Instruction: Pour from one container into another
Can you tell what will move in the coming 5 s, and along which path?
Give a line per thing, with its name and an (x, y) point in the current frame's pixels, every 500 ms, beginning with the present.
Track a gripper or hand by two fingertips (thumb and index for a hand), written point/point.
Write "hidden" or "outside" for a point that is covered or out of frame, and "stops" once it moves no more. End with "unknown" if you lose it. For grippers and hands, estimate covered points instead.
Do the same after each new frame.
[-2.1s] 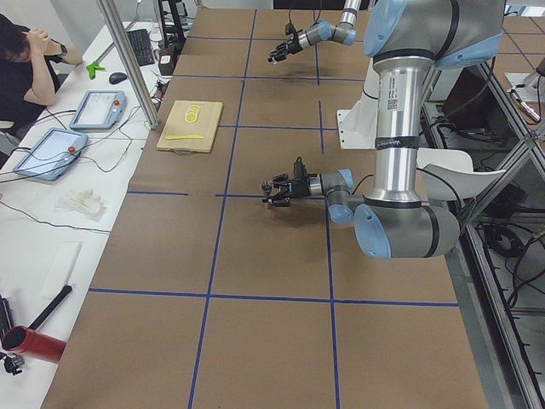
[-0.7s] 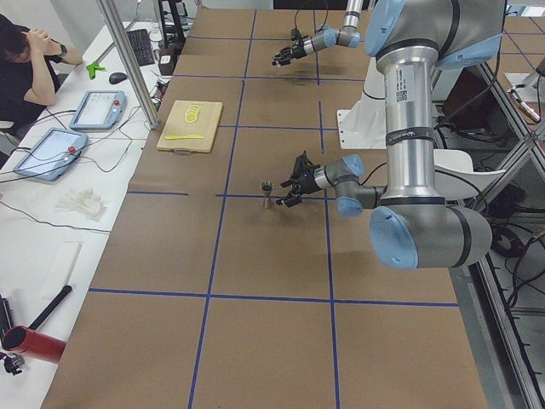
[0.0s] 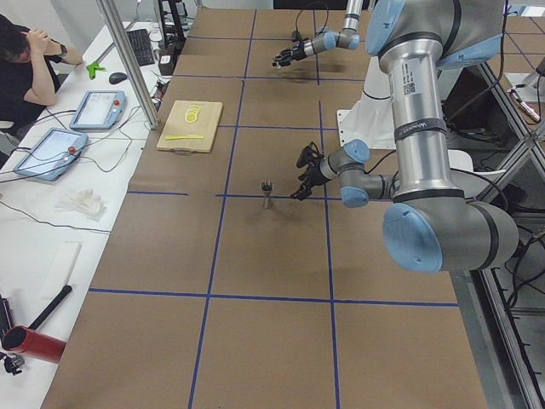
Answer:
human hand on the left: (28, 33)/(39, 30) (28, 33)/(39, 30) (31, 34)/(42, 31) (34, 34)/(46, 32) (37, 32)/(48, 28) (39, 29)/(50, 22) (40, 29)/(50, 23) (41, 30)/(50, 23) (49, 36)/(58, 32) (64, 48)/(72, 49) (74, 56)/(82, 60)
human hand on the right: (36, 39)/(31, 33) (36, 39)/(31, 33) (38, 40)/(33, 34) (43, 41)/(38, 35) (43, 37)/(38, 31) (41, 31)/(36, 25) (42, 31)/(36, 26) (42, 32)/(36, 27) (42, 31)/(35, 28) (41, 29)/(34, 30) (41, 27)/(34, 28)
robot's left gripper: (292, 197)/(299, 180) (297, 191)/(305, 174) (298, 188)/(306, 171) (298, 188)/(306, 171) (298, 188)/(306, 171) (298, 187)/(306, 170) (298, 185)/(306, 168) (298, 185)/(306, 167) (301, 182)/(309, 164) (311, 179)/(320, 161) (321, 182)/(328, 164)
robot's right gripper: (272, 64)/(273, 59) (275, 67)/(275, 63) (277, 70)/(277, 65) (277, 71)/(277, 66) (279, 72)/(279, 63) (279, 71)/(279, 61) (280, 70)/(280, 60) (283, 68)/(282, 59) (292, 65)/(290, 56) (304, 63)/(301, 55) (318, 55)/(315, 48)

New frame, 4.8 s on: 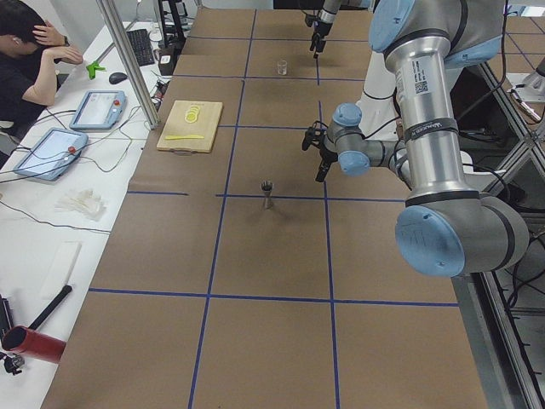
human hand on the left: (75, 56)/(83, 60) (73, 56)/(81, 59) (73, 56)/(82, 59) (77, 59)/(86, 61) (79, 61)/(88, 62) (78, 60)/(86, 61) (76, 58)/(84, 61) (76, 59)/(84, 61) (77, 60)/(86, 63) (76, 60)/(85, 63) (60, 56)/(68, 58)
human hand on the right: (41, 28)/(33, 32) (41, 24)/(34, 20) (42, 23)/(35, 18) (44, 29)/(35, 37) (45, 33)/(36, 48) (44, 33)/(36, 47) (44, 33)/(36, 46) (45, 32)/(36, 42) (46, 31)/(37, 36) (47, 31)/(38, 33) (43, 37)/(38, 42)
robot's left gripper: (319, 181)/(326, 163) (325, 180)/(332, 161) (299, 166)/(308, 150) (252, 155)/(265, 140) (194, 182)/(211, 166) (169, 214)/(185, 194) (179, 264)/(193, 238) (214, 297)/(225, 268) (225, 297)/(234, 267) (229, 290)/(234, 260) (231, 292)/(236, 262)
robot's right gripper: (315, 58)/(312, 51) (315, 44)/(313, 37) (303, 32)/(301, 25) (296, 26)/(293, 17) (287, 24)/(284, 16) (267, 15)/(264, 6) (257, 0)/outside outside (261, 1)/outside stops

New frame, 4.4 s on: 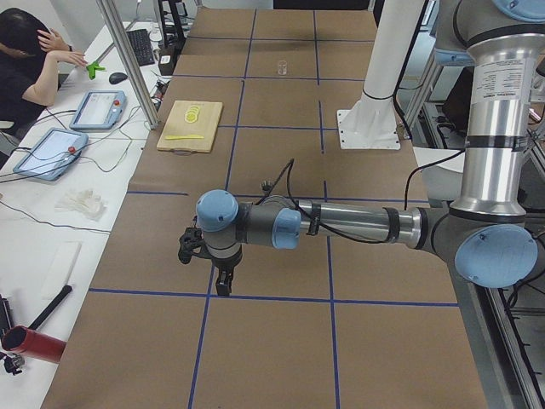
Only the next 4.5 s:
human hand on the left: (78, 60)/(87, 64) (62, 57)/(70, 58) (45, 53)/(54, 53) (29, 50)/(37, 47) stops
human hand on the right: (48, 31)/(38, 32) (44, 37)/(38, 41) (40, 42)/(38, 51) (36, 48)/(38, 60) (36, 50)/(39, 63) (37, 52)/(41, 65) stops

